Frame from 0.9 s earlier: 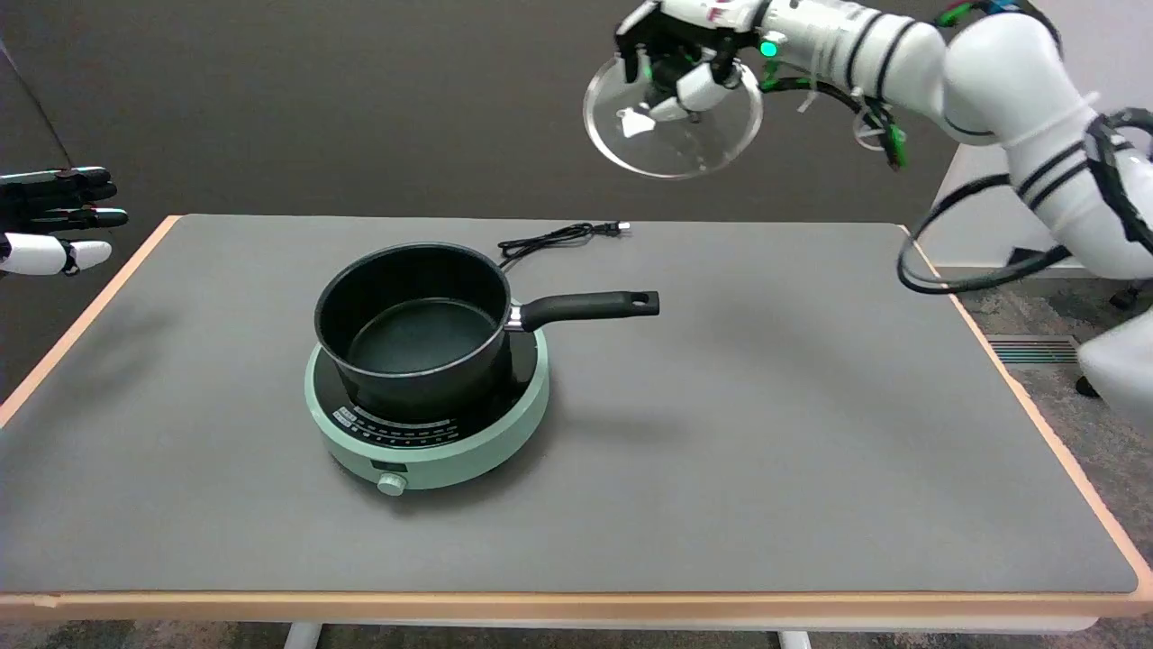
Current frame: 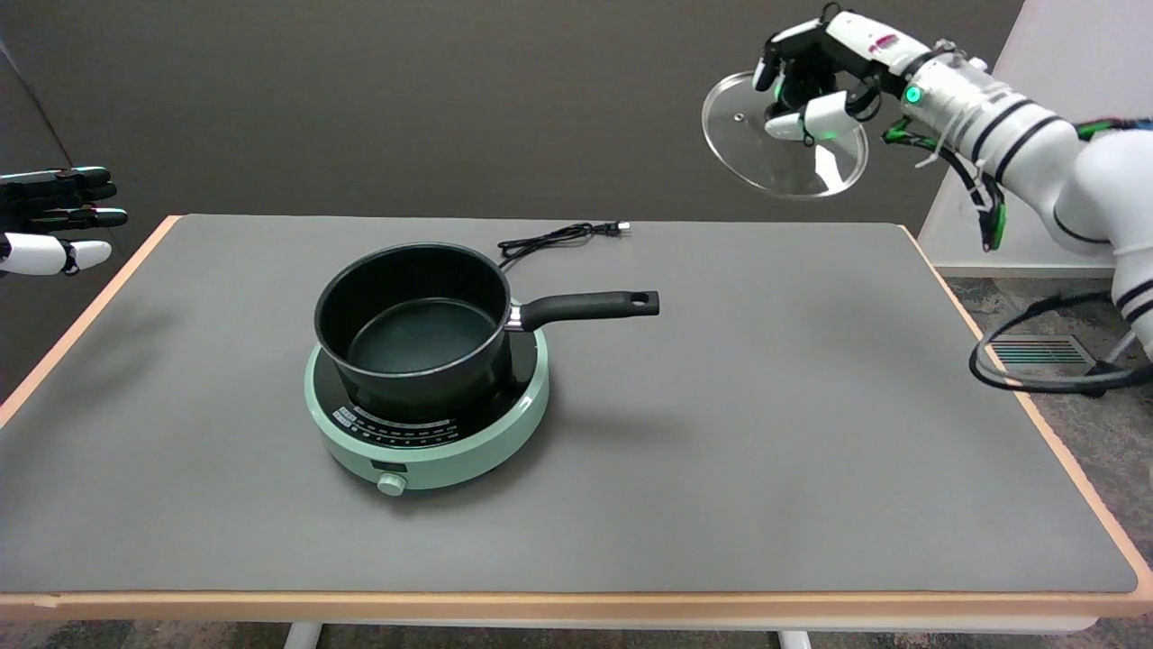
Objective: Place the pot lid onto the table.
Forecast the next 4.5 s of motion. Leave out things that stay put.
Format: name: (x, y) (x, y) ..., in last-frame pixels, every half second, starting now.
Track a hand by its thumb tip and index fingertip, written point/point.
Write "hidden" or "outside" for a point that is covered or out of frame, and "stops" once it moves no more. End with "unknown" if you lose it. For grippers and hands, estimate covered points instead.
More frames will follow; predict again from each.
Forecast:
glass pot lid with black knob: (784, 135) (782, 177) (781, 219) (776, 257) (755, 280) (744, 291) (735, 299) stops
right robot hand: (767, 128)/(758, 87) (765, 169)/(756, 132) (764, 210)/(753, 177) (758, 248)/(747, 218) (736, 271)/(727, 242) (726, 278)/(710, 242) (719, 281)/(694, 236) (694, 236)/(701, 166) (726, 153)/(733, 92) (697, 103)/(686, 29)

